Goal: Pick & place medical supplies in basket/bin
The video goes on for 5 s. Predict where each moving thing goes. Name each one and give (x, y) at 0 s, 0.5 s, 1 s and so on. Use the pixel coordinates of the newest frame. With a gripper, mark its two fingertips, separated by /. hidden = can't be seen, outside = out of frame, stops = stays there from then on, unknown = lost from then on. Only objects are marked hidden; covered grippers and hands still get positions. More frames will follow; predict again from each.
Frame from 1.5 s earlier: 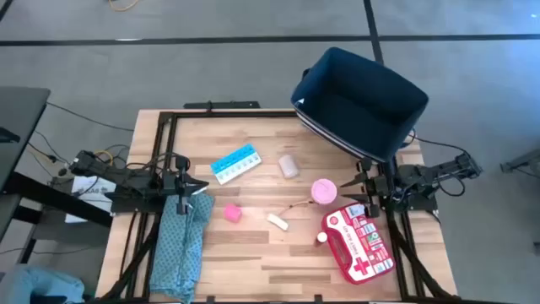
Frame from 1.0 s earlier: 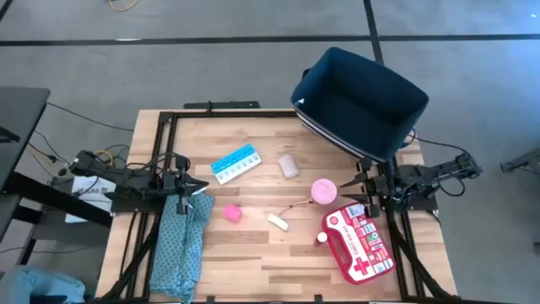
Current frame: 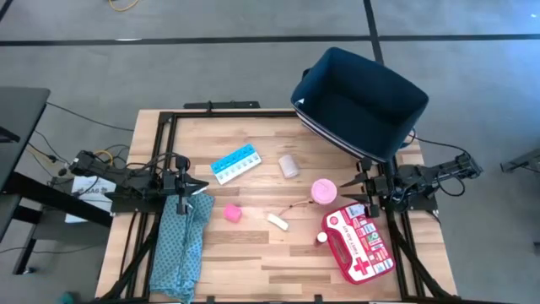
robot's left gripper: (210, 184)/(210, 184) (210, 184)/(210, 184) (210, 184)/(210, 184) (210, 184)/(210, 184) (210, 187)/(210, 187) (208, 188)/(208, 188) (207, 202)/(207, 202) (212, 190)/(211, 197) (214, 171)/(215, 179) (232, 192)/(231, 198) (233, 207)/(231, 216)
robot's right gripper: (341, 195)/(339, 188) (341, 195)/(339, 188) (341, 195)/(339, 188) (341, 195)/(339, 188) (341, 195)/(339, 188) (341, 195)/(339, 188) (341, 195)/(339, 188) (340, 195)/(339, 188) (342, 193)/(340, 186) (343, 183)/(341, 176) (327, 196)/(325, 189)

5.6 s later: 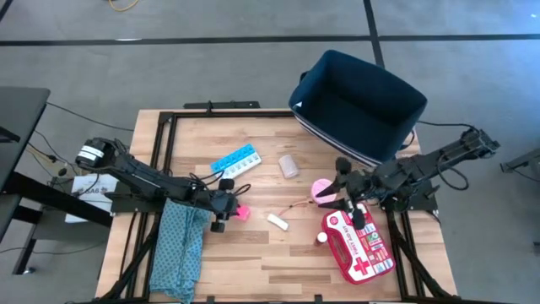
pink bandage roll: (241, 213) (252, 216) (250, 217) (251, 218) (250, 218) (248, 213) (246, 207) (245, 198) (244, 187) (242, 184) (240, 182)
robot's left gripper: (240, 208)/(240, 213) (259, 203)/(259, 204) (244, 224)/(241, 230) (245, 216)/(240, 223) (249, 219)/(242, 223) (253, 221)/(246, 226) (259, 208)/(252, 211) (254, 195)/(251, 202) (238, 180)/(238, 187) stops
robot's right gripper: (316, 206)/(314, 198) (293, 212)/(292, 204) (277, 212)/(276, 204) (277, 219)/(275, 208) (278, 211)/(277, 194) (279, 211)/(279, 194) (280, 211)/(281, 195) (282, 211)/(282, 196) (282, 212)/(283, 197) (283, 213)/(283, 198) (281, 217)/(282, 202)

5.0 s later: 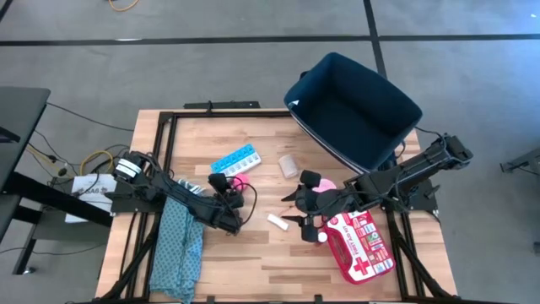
navy fabric basket: (353, 112) (351, 114) (351, 114) (351, 114) (351, 114) (351, 114) (351, 114) (350, 116) (347, 120) stops
pink bandage roll: (240, 182) (245, 181) (268, 172) (310, 118) (322, 112) (327, 119) (324, 120) (306, 122) (303, 122) stops
robot's left gripper: (235, 181)/(237, 187) (240, 180)/(241, 180) (259, 172)/(259, 172) (303, 113)/(303, 113) (321, 100)/(322, 104) (307, 84)/(310, 94) (275, 63)/(280, 74) (225, 66)/(230, 77) (215, 92)/(219, 102) stops
robot's right gripper: (281, 217)/(282, 202) (280, 218)/(280, 203) (289, 216)/(290, 201) (309, 201)/(313, 185) (334, 191)/(341, 179) (333, 185)/(341, 173) (312, 195)/(316, 185) (283, 221)/(288, 211) (276, 234)/(282, 223) (285, 241)/(292, 233) (276, 235)/(281, 226)

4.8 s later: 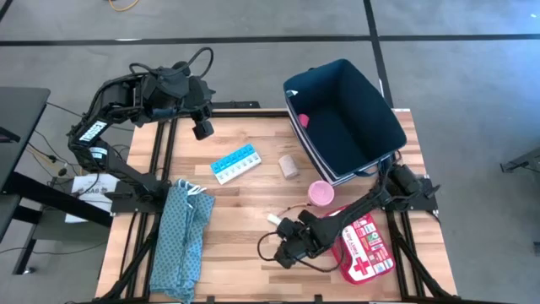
navy fabric basket: (344, 122) (344, 122) (344, 122) (345, 122) (345, 122) (345, 122) (345, 122) (345, 122) (345, 122) (342, 118) (337, 111)
pink bandage roll: (301, 122) (301, 122) (301, 122) (301, 122) (301, 122) (301, 122) (301, 122) (301, 122) (301, 122) (300, 118) (298, 109)
white gauze roll: (278, 221) (280, 216) hidden hidden hidden hidden hidden hidden (322, 165) (342, 135) hidden
robot's left gripper: (216, 93)/(220, 103) (216, 94)/(220, 105) (220, 99)/(224, 109) (224, 105)/(227, 115) (224, 108)/(227, 118) (224, 107)/(227, 117) (216, 108)/(219, 117) (214, 108)/(217, 118) (215, 109)/(218, 118) (216, 108)/(219, 118) (219, 107)/(222, 117)
robot's right gripper: (282, 241)/(287, 233) (270, 236)/(275, 226) (267, 226)/(270, 214) (275, 215)/(279, 203) (279, 219)/(282, 207) (280, 218)/(281, 213) (281, 225)/(282, 222) (302, 209)/(304, 206) (323, 161)/(325, 159) (351, 134)/(354, 133) (349, 135)/(351, 134)

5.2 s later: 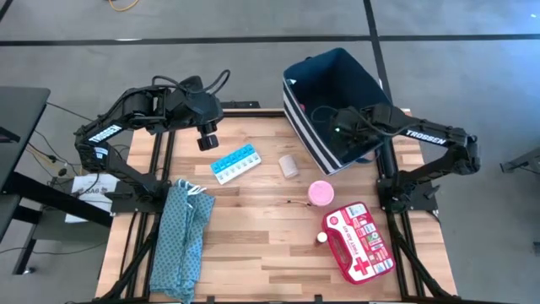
red bottle with white cap: (320, 240) (320, 240) (320, 240) (320, 240) (320, 240) (320, 240) hidden (320, 240) (320, 240) (306, 239) (239, 234)
robot's left gripper: (219, 107)/(222, 117) (220, 107)/(222, 117) (220, 106)/(222, 117) (208, 114)/(212, 124) (212, 136)/(215, 145) (250, 177)/(251, 185) (250, 187)/(251, 195) stops
robot's right gripper: (349, 136)/(354, 132) (351, 123)/(360, 117) (346, 121)/(354, 115) (334, 131)/(342, 124) (338, 191)/(343, 180) (328, 236)/(337, 223) (319, 245)/(330, 235) (313, 243)/(325, 234) (314, 246)/(326, 238) (316, 248)/(328, 240) (321, 253)/(333, 246)

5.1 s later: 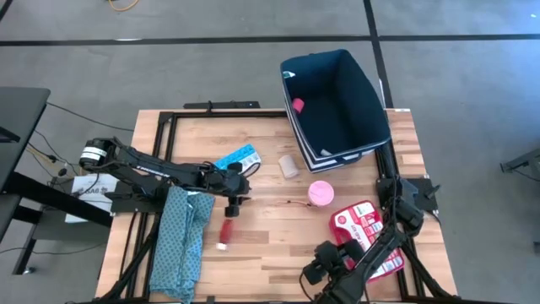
red bottle with white cap: (225, 233) (214, 231) (215, 231) (217, 231) (219, 231) (222, 224) (225, 218) (227, 214) (228, 214) hidden hidden
blue patterned hospital gown: (181, 241) (181, 241) (181, 241) (181, 242) (182, 244) (185, 239) (187, 234) (189, 230) stops
robot's left gripper: (252, 191)/(251, 198) (227, 198)/(228, 205) (207, 216)/(208, 222) (207, 233)/(209, 240) (208, 234)/(211, 242) (224, 223)/(226, 231) (216, 215)/(217, 224) (210, 210)/(211, 223) (220, 212)/(222, 226) (219, 207)/(223, 219) (218, 208)/(223, 220)
robot's right gripper: (320, 252)/(331, 245) (306, 244)/(318, 235) (298, 238)/(307, 227) (296, 234)/(303, 222) (296, 234)/(304, 222) (296, 234)/(304, 223) (295, 236)/(303, 225) (292, 241)/(300, 229) (289, 245)/(297, 233) stops

